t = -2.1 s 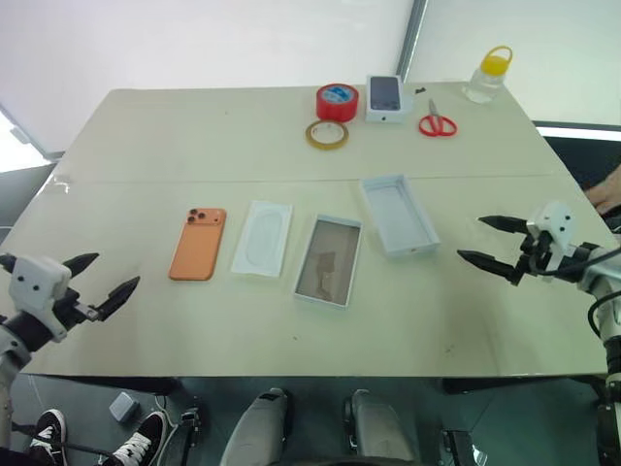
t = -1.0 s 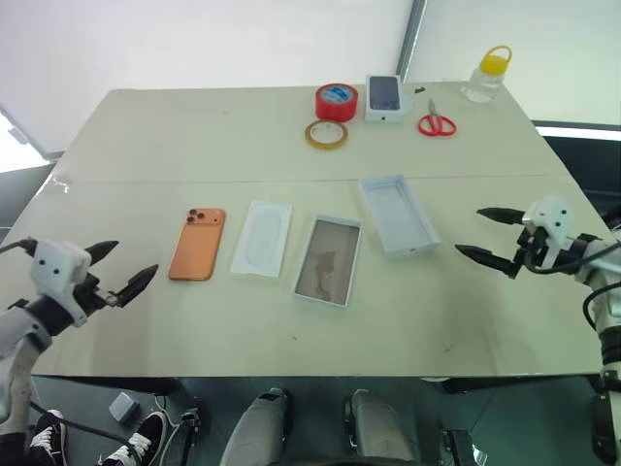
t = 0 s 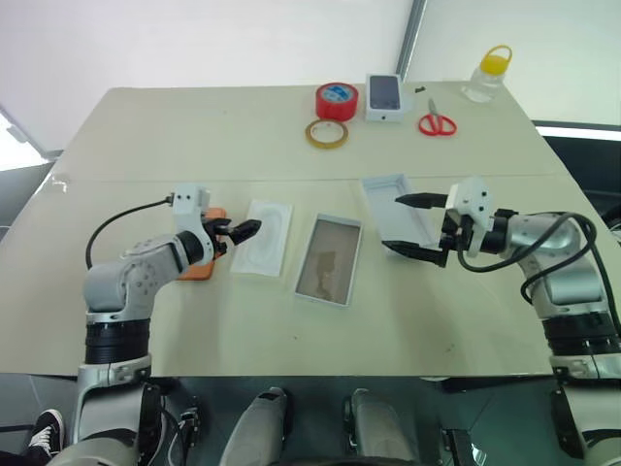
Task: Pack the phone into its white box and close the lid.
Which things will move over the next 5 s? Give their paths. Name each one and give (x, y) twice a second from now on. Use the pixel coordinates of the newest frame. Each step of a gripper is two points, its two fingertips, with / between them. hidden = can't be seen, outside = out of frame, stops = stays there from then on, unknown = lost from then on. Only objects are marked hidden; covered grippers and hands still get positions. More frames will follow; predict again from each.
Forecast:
white insert tray: (263, 239) (263, 239) (261, 229) (259, 217) (260, 217) (268, 196) (284, 196) (299, 215) (304, 222) stops
white box base with brown interior: (329, 261) (329, 261) (329, 261) (329, 261) (329, 261) (310, 235) (303, 221) stops
left gripper: (233, 221)/(261, 222) (254, 234)/(269, 228) (250, 233)/(257, 226) (241, 224)/(247, 217) (241, 224)/(245, 217) (248, 206)/(253, 199) (264, 211)/(268, 198) (281, 232)/(285, 213) (271, 224)/(290, 213) (224, 201)/(251, 212) (201, 198)/(230, 208)
right gripper: (395, 200)/(381, 242) (397, 194)/(382, 237) (366, 220)/(355, 263) (328, 253)/(321, 298) (318, 290)/(318, 312) (308, 270)/(307, 276) (331, 237)/(326, 256) (371, 213)/(360, 247) (351, 205)/(339, 232) (289, 216)/(291, 220) (292, 226)/(294, 230)

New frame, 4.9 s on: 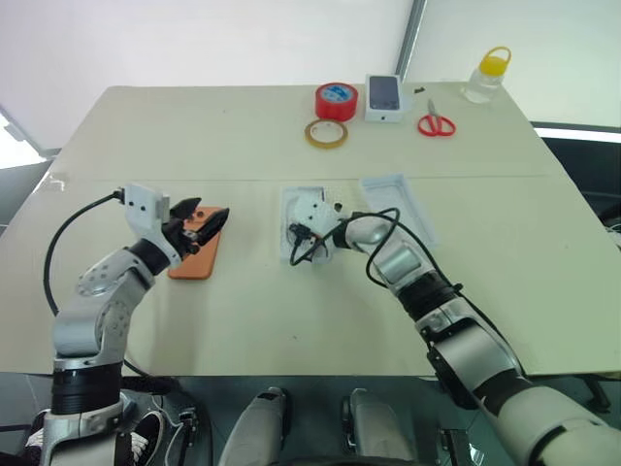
orange phone: (198, 244) (198, 244) (198, 244) (198, 244) (186, 247) (187, 247) (194, 246) (204, 245) (210, 243) stops
white insert tray: (304, 222) (310, 222) (317, 221) (317, 221) (306, 221) (305, 221) (310, 221) stops
white box base with brown interior: (304, 224) (310, 224) (317, 224) (317, 224) (306, 224) (305, 224) (310, 224) stops
white box lid with orange phone picture: (399, 217) (399, 217) (399, 217) (399, 217) (386, 213) (385, 213) (389, 214) stops
left gripper: (201, 199)/(229, 210) (204, 192)/(233, 203) (210, 193)/(239, 204) (208, 192)/(237, 202) (168, 232)/(181, 228) (158, 251)/(171, 240) (173, 253)/(190, 240) (190, 252)/(204, 241) (203, 251)/(210, 244) (207, 251)/(212, 245) (208, 251)/(212, 246)
right gripper: (290, 226)/(292, 230) (300, 224)/(302, 228) (318, 216)/(320, 219) (319, 209)/(321, 213) (253, 222)/(255, 226) (223, 242)/(225, 246) (217, 253)/(218, 257) (218, 256)/(219, 260) (222, 256)/(223, 260) (233, 244)/(232, 257) (250, 224)/(244, 252)

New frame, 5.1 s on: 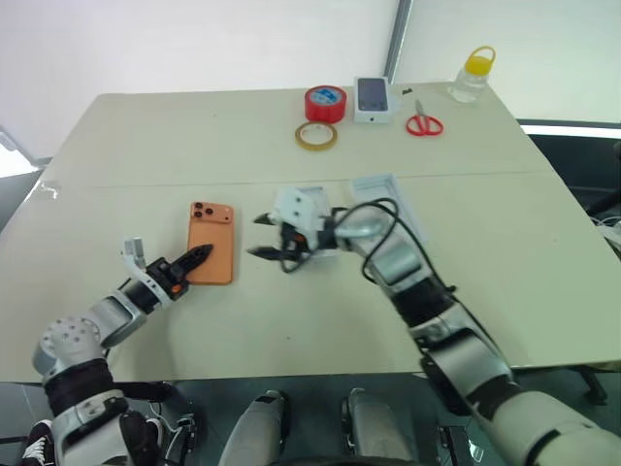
orange phone: (211, 244) (221, 211) (231, 212) (233, 213) (240, 210) (263, 207) (283, 226) (291, 236) (292, 236) (301, 237) (345, 244)
white insert tray: (310, 221) (308, 222) (308, 222) (306, 223) (298, 227) (288, 236) (289, 236) hidden hidden hidden hidden
white box base with brown interior: (310, 224) (308, 225) (308, 225) (306, 226) (298, 230) (288, 239) (289, 239) (290, 239) (292, 239) (301, 240) (345, 247)
white box lid with orange phone picture: (390, 215) (390, 215) (390, 215) (390, 215) (390, 215) (390, 215) (390, 215) (390, 215) (393, 215) (399, 217) (417, 221)
left gripper: (209, 251)/(213, 246) (219, 220)/(224, 213) (230, 221)/(235, 214) (232, 223)/(237, 215) (238, 220)/(243, 212) (260, 217)/(265, 210) (270, 229)/(282, 213) (267, 233)/(283, 217) (245, 232)/(254, 223) (260, 233)/(264, 228) (315, 240)/(319, 236)
right gripper: (253, 220)/(246, 251) (302, 240)/(304, 274) (310, 254)/(310, 266) (306, 253)/(305, 263) (296, 255)/(293, 268) (303, 242)/(298, 284) (340, 220)/(331, 259) (343, 214)/(330, 252) (332, 222)/(328, 239) (329, 232)/(330, 236) (369, 239)/(371, 243)

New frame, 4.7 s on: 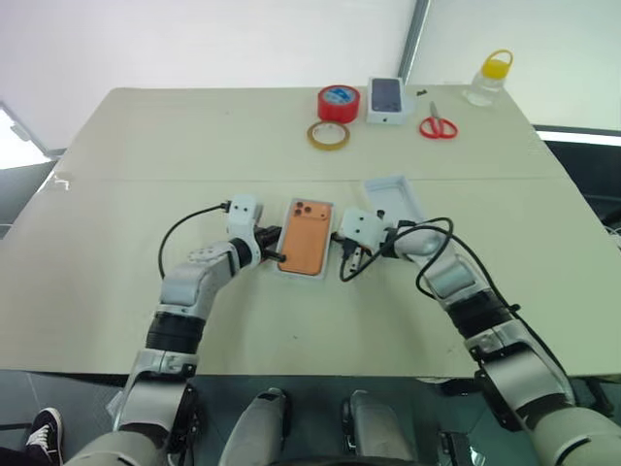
orange phone: (306, 238) (371, 249) (384, 254) (397, 260) (407, 265) (405, 264) (404, 264) (404, 264) (401, 262) stops
white box base with brown interior: (306, 241) (371, 251) (384, 257) (398, 263) (408, 267) (406, 266) (405, 266) (405, 266) (402, 265) stops
white box lid with orange phone picture: (402, 217) (428, 223) (434, 221) (440, 218) (444, 217) (441, 213) (440, 213) (442, 212) (439, 210) (436, 207) (434, 206)
left gripper: (278, 234)/(281, 229) (341, 245)/(344, 241) (346, 247)/(350, 244) (352, 250)/(356, 246) (356, 253)/(360, 249) (315, 221)/(337, 239) (304, 209)/(330, 233) (300, 202)/(327, 225) (300, 199)/(325, 227) stops
right gripper: (331, 235)/(332, 239) (395, 242)/(397, 246) (409, 249)/(411, 253) (423, 256)/(425, 259) (434, 259)/(435, 262) (451, 208)/(433, 237) (450, 203)/(430, 237) (456, 213)/(433, 247) (442, 206)/(426, 245) (432, 199)/(424, 236) (428, 200)/(426, 234)

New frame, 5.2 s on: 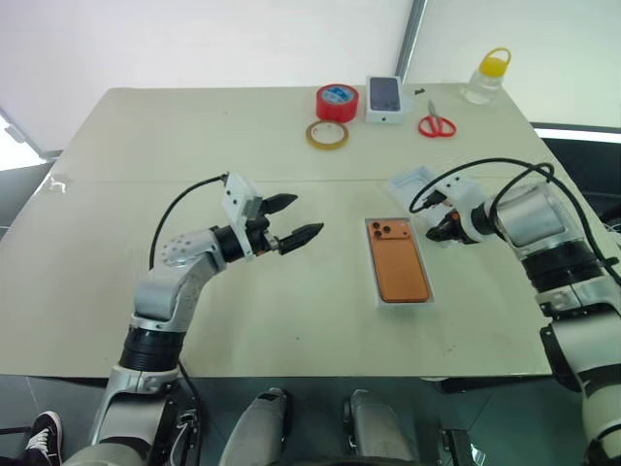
white box lid with orange phone picture: (434, 206) (435, 206) (436, 206) (427, 191) (393, 128) (331, 219) (335, 237) (346, 235) (361, 233) (373, 232) (381, 242)
left gripper: (298, 196)/(324, 224) (308, 195)/(337, 220) (306, 200)/(336, 222) (307, 202)/(337, 223) (297, 195)/(326, 217) (293, 185)/(323, 207) (301, 214)/(308, 216) (322, 219)/(328, 219) (347, 223)/(352, 221) (364, 225)/(369, 222) (382, 226)/(386, 223)
right gripper: (427, 201)/(426, 235) (425, 193)/(428, 228) (424, 202)/(430, 235) (420, 197)/(428, 220) (386, 161)/(380, 157) (340, 249)/(334, 245) (341, 262)/(335, 258) (365, 249)/(359, 245) (397, 236)/(392, 232) (422, 222)/(417, 218) (423, 205)/(425, 208)

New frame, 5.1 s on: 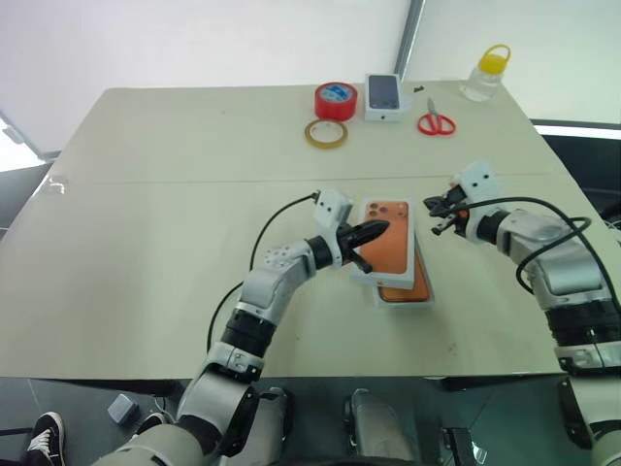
white box lid with orange phone picture: (383, 244) (383, 244) (386, 243) (397, 243) (405, 249) (404, 256) (402, 259) stops
left gripper: (385, 226)/(390, 223) (322, 217)/(327, 214) (349, 235)/(353, 232) (361, 234)/(365, 231) (369, 243)/(373, 240) (369, 251)/(373, 248) (364, 256)/(368, 253) (369, 250)/(372, 247) (381, 234)/(385, 231) (376, 236)/(380, 233) (372, 236)/(376, 233)
right gripper: (423, 201)/(427, 206) (430, 221)/(433, 226) (421, 230)/(424, 234) (423, 234)/(425, 238) (430, 238)/(432, 242) (430, 247)/(432, 251) (429, 256)/(431, 260) (423, 261)/(426, 264) (412, 262)/(415, 265) (418, 260)/(421, 263) (422, 249)/(425, 253)

